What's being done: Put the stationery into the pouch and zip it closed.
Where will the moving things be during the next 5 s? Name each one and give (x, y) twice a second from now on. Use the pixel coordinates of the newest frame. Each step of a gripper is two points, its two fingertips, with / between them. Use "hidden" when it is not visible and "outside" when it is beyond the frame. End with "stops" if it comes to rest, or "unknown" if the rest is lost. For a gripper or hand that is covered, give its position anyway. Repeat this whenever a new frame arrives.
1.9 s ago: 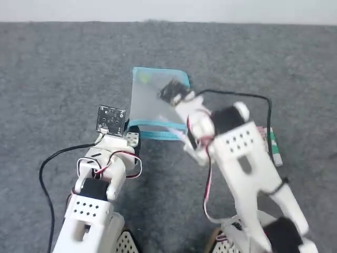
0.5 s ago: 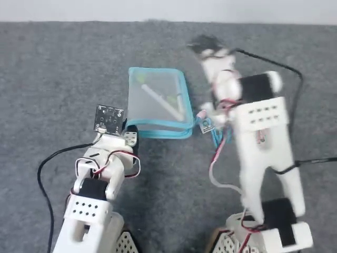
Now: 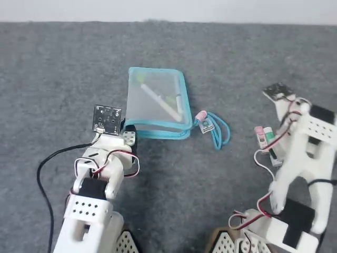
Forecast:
translucent blue zipper pouch: (158, 104) (158, 104) (158, 104) (158, 104) (158, 104) (166, 105) (173, 106) (175, 106) (175, 106) (174, 106) (170, 106)
green and white glue stick: (274, 147) (274, 147) (266, 143) (258, 140) (251, 136) (186, 144) hidden hidden hidden (159, 95) (157, 95)
white and lavender pen: (179, 96) (179, 96) (179, 96) (179, 96) (179, 96) (186, 98) hidden hidden hidden (192, 99) (189, 99)
green and white highlighter: (161, 99) (161, 99) (161, 99) (161, 99) (161, 99) (167, 99) hidden hidden hidden (172, 99) (170, 99)
left gripper: (126, 120)/(130, 124) (126, 120)/(130, 124) (126, 120)/(130, 124) (126, 120)/(130, 124) (126, 120)/(130, 124) (135, 123)/(139, 126) (146, 126)/(150, 130) (148, 127)/(153, 131) (149, 127)/(153, 131) (146, 127)/(151, 131) (140, 126)/(144, 129)
right gripper: (271, 140)/(284, 135) (271, 147)/(284, 142) (263, 146)/(275, 141) (255, 144)/(267, 139) (247, 143)/(258, 137) (186, 150)/(193, 142) (168, 125)/(178, 118) (185, 118)/(196, 112) (209, 118)/(221, 112) (230, 124)/(243, 117) (248, 136)/(262, 130)

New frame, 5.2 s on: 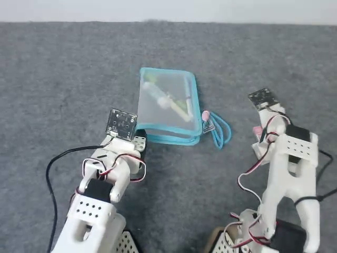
pink eraser: (262, 140) (262, 140) (262, 140) (262, 140) (262, 140) (240, 132) hidden (168, 133) (165, 141) (165, 140) (164, 138)
right gripper: (255, 141)/(270, 135) (255, 143)/(269, 137) (255, 142)/(269, 137) (256, 142)/(267, 138) (256, 142)/(267, 138) (237, 140)/(246, 134) (191, 153)/(198, 146) (170, 144)/(178, 136) (165, 148)/(172, 140) (165, 147)/(172, 139) (162, 138)/(170, 131)

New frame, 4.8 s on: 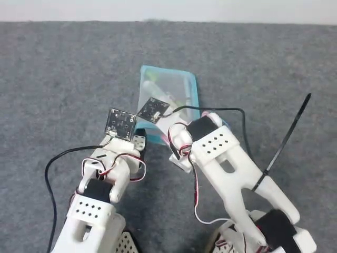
translucent blue zipper pouch: (169, 106) (165, 102) (163, 99) (170, 104) (169, 104) (169, 103) (160, 99) (159, 99) (155, 99) stops
green and white glue stick: (156, 94) hidden hidden (154, 92) (154, 91) (154, 91) (143, 89) (142, 89) (139, 88) (137, 87) (136, 88)
pink eraser: (164, 138) hidden hidden (164, 109) (164, 108) (164, 107) (160, 104) (163, 102) (161, 101) (156, 99) (156, 98)
white and lavender pen: (189, 99) hidden hidden (189, 97) (188, 96) (188, 95) (177, 91) (175, 90) (172, 92) stops
green and white highlighter: (168, 98) hidden hidden (167, 95) (167, 94) (166, 93) (156, 91) (155, 91) (151, 91) stops
left gripper: (137, 125)/(141, 128) (141, 124)/(145, 127) (144, 124)/(149, 127) (144, 124)/(149, 128) (144, 124)/(149, 127) (144, 123)/(149, 127) (141, 122)/(145, 125) (137, 121)/(142, 124) (130, 116)/(134, 119) (126, 113)/(130, 115) (126, 112)/(130, 115)
right gripper: (164, 145)/(172, 138) (158, 129)/(168, 122) (160, 116)/(171, 109) (190, 117)/(202, 109) (192, 119)/(205, 111) (193, 121)/(208, 112) (191, 118)/(206, 109) (194, 118)/(208, 109) (192, 120)/(208, 109) (185, 121)/(199, 107) (182, 116)/(192, 103)

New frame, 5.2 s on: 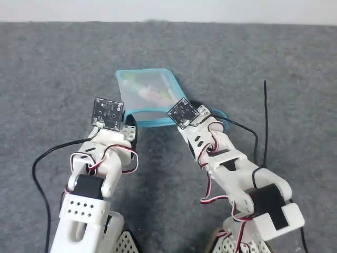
translucent blue zipper pouch: (153, 98) (157, 99) (170, 104) (170, 105) (162, 103) (153, 101) (153, 98) (153, 96) (153, 96) (161, 101) (162, 101)
green and white glue stick: (135, 89) (140, 87) hidden hidden hidden (151, 86) (145, 83) (143, 82) (143, 82) (155, 87) (157, 87)
pink eraser: (156, 97) (157, 97) hidden hidden hidden (154, 102) (156, 98) (156, 96) (157, 98) (164, 105) (167, 106)
white and lavender pen: (171, 92) (174, 94) hidden hidden hidden hidden (175, 91) (175, 91) (175, 91) (184, 100) (185, 100)
green and white highlighter: (148, 91) (153, 93) hidden hidden hidden (161, 92) (156, 88) (154, 86) (154, 86) (166, 93) (167, 94)
left gripper: (126, 112)/(130, 114) (127, 111)/(131, 113) (129, 116)/(133, 119) (125, 117)/(129, 119) (116, 114)/(121, 116) (107, 111)/(112, 113) (115, 111)/(120, 114) (119, 111)/(124, 114) stops
right gripper: (181, 113)/(190, 102) (189, 125)/(193, 122) (169, 134)/(173, 130) (164, 139)/(168, 135) (169, 141)/(174, 137) (175, 143)/(179, 140) (180, 145)/(184, 141) (181, 142)/(185, 138) (189, 134)/(193, 131) (146, 141)/(151, 137) (149, 152)/(157, 142)

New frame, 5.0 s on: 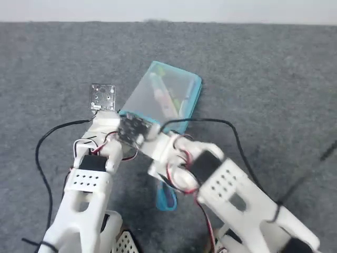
translucent blue zipper pouch: (162, 101) (162, 101) (160, 101) (158, 100) (158, 100) (157, 97) (158, 88) (159, 87) (157, 92) (158, 93) (164, 97)
green and white glue stick: (157, 87) (156, 87) (153, 87) (151, 86) (150, 86) (149, 86) hidden hidden hidden hidden (163, 81)
pink eraser: (167, 106) (167, 107) (165, 106) (163, 105) (163, 105) (160, 105) hidden hidden hidden hidden (175, 100)
green and white highlighter: (167, 94) (167, 94) (165, 93) (163, 92) (162, 92) (162, 90) (165, 82) hidden hidden hidden (173, 88)
left gripper: (120, 113)/(125, 116) (120, 115)/(126, 118) (121, 115)/(126, 119) (121, 115)/(126, 119) (120, 115)/(125, 119) (115, 114)/(122, 116) (108, 113)/(123, 113) (138, 122)/(156, 127) (151, 120)/(161, 126) (134, 116)/(138, 118) (120, 114)/(124, 117)
right gripper: (149, 152)/(157, 142) (173, 148)/(189, 121) (177, 145)/(192, 118) (175, 141)/(187, 117) (170, 132)/(181, 113) (171, 120)/(177, 112) (172, 108)/(177, 103) (169, 105)/(174, 100) (165, 112)/(170, 107) (172, 112)/(177, 106) (194, 115)/(202, 106)

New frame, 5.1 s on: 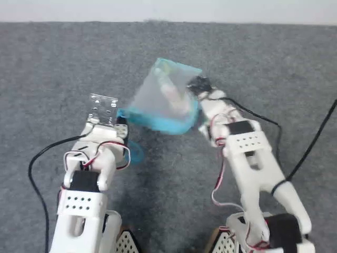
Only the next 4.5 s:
translucent blue zipper pouch: (165, 98) (162, 101) (162, 101) (162, 101) (162, 100) (168, 98) (182, 101) (197, 109) (205, 115) (209, 118)
green and white glue stick: (163, 81) (160, 83) (160, 83) (160, 83) (160, 82) (163, 82) (175, 87) (191, 94) (200, 99) (202, 101)
pink eraser: (175, 100) (166, 104) (166, 104) (166, 104) (166, 103) (166, 101) (188, 104) (198, 110) (206, 115) (210, 117)
white and lavender pen: hidden (185, 102) (185, 102) (185, 102) (185, 100) (191, 99) (205, 102) (220, 111) (229, 116) (232, 117)
green and white highlighter: (173, 88) (169, 93) (169, 93) (169, 93) (169, 92) (173, 91) (186, 96) (201, 103) (210, 108) (213, 109)
left gripper: (117, 114)/(121, 116) (116, 113)/(120, 116) (116, 113)/(120, 116) (116, 113)/(120, 116) (117, 113)/(120, 116) (118, 114)/(121, 117) (123, 117)/(127, 120) (137, 124)/(148, 129) (146, 132)/(164, 141) (149, 138)/(170, 151)
right gripper: (198, 116)/(207, 106) (199, 128)/(214, 114) (170, 146)/(183, 121) (157, 146)/(167, 117) (160, 132)/(170, 112) (172, 122)/(179, 115) (193, 128)/(198, 122) (207, 140)/(212, 135) (212, 148)/(217, 144) (213, 153)/(218, 148)

